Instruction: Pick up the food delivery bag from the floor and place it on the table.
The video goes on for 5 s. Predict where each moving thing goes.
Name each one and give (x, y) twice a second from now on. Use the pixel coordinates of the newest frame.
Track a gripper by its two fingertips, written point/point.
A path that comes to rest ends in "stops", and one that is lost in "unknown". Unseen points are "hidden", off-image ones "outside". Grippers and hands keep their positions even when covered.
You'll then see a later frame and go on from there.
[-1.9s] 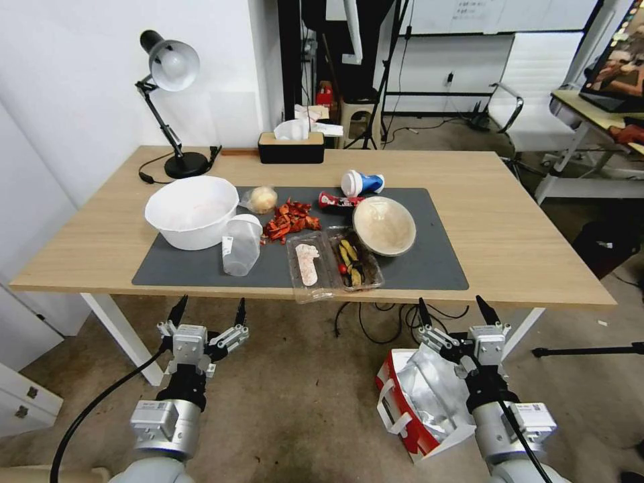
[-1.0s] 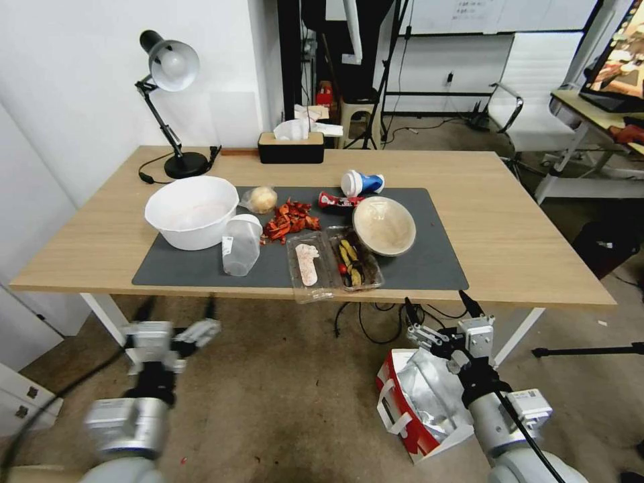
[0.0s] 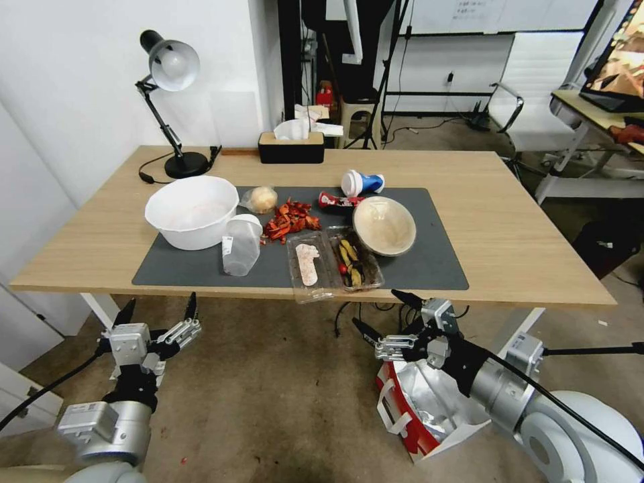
red and white delivery bag: (427, 403) (427, 403) (427, 403) (427, 403) (427, 403) (427, 403) (430, 399) (432, 397) (435, 395) (436, 393) (438, 389)
robot's right gripper: (392, 293)/(355, 321) (404, 290)/(365, 312) (414, 291)/(372, 307) (412, 292)/(371, 307) (412, 294)/(371, 310) (411, 295)/(370, 311) (416, 294)/(374, 308) (421, 296)/(378, 307) stops

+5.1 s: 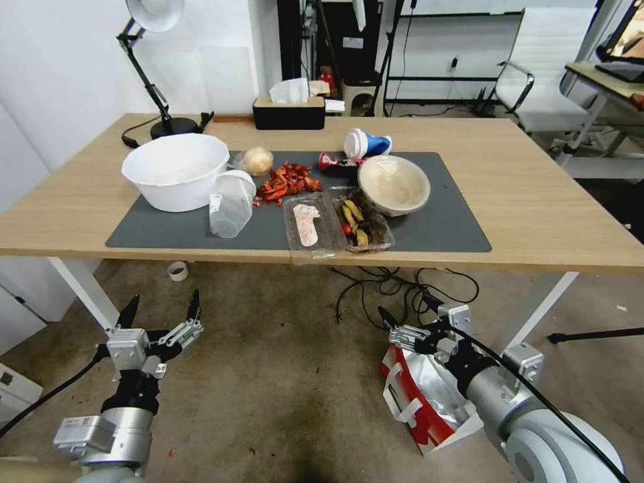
red and white delivery bag: (439, 388) (442, 385) (445, 381) (448, 378) (451, 375) (454, 372) (457, 369) (461, 365) (464, 362) (467, 359) (471, 356)
robot's right gripper: (423, 298)/(379, 309) (425, 298)/(382, 308) (431, 295)/(387, 305) (432, 296)/(388, 306) (432, 296)/(388, 306) (444, 291)/(399, 298) (451, 295)/(406, 300) (449, 295)/(404, 300) stops

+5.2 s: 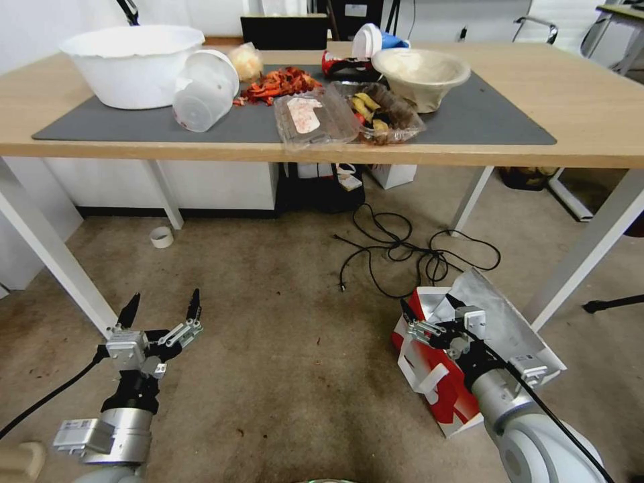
red and white delivery bag: (473, 355) (476, 352) (476, 352) (476, 352) (476, 352) (476, 352) (476, 352) (476, 352) (476, 352) (476, 350) (471, 343)
robot's right gripper: (445, 296)/(401, 301) (446, 296)/(402, 302) (446, 296)/(402, 302) (450, 273)/(408, 287) (517, 265)/(472, 281) (542, 269)/(498, 284) (523, 289)/(484, 305) (518, 296)/(481, 313) (517, 308)/(485, 322) (509, 313)/(497, 318) (490, 298)/(490, 298)

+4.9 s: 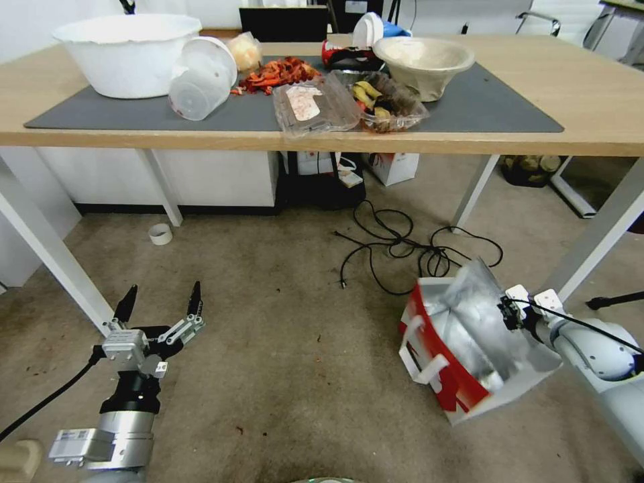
red and white delivery bag: (476, 343) (449, 340) (419, 367) (404, 388) (399, 405) (402, 410) (407, 413) stops
robot's left gripper: (136, 286)/(197, 283) (130, 286)/(192, 282) (120, 285)/(184, 279) (115, 282)/(180, 277) (112, 277)/(178, 272) (115, 277)/(183, 275) (118, 278)/(185, 277) stops
robot's right gripper: (498, 304)/(498, 304) (450, 281)/(450, 281) (400, 281)/(400, 281) (383, 293)/(383, 293) (379, 308)/(379, 308) (384, 315)/(384, 315) stops

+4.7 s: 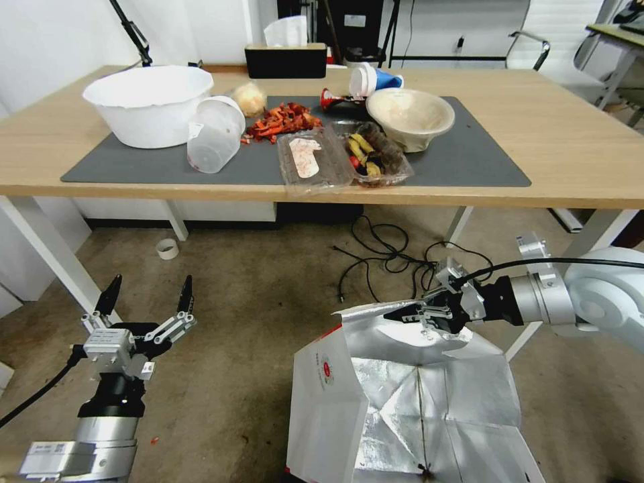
red and white delivery bag: (410, 414) (413, 414) (414, 412) (414, 413) (414, 414) (414, 415) (417, 417) (418, 417) stops

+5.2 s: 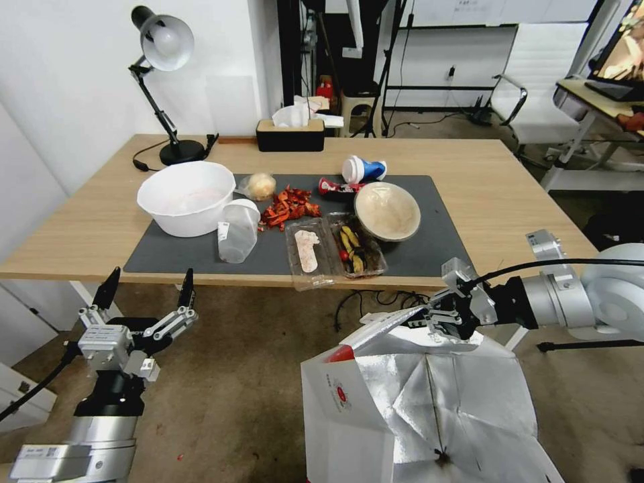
red and white delivery bag: (424, 418) (427, 421) (431, 427) (431, 428) (430, 425) (425, 396) (420, 355) (416, 319) (422, 291) (457, 237) (493, 182)
robot's right gripper: (393, 322)/(393, 322) (394, 327)/(394, 327) (396, 332)/(396, 332) (395, 336)/(395, 336) (392, 339)/(392, 339) (396, 297)/(396, 298) (408, 242)/(408, 242) (424, 203)/(424, 203) (428, 178)/(428, 178) (466, 114)/(466, 114) (578, 24)/(578, 24)

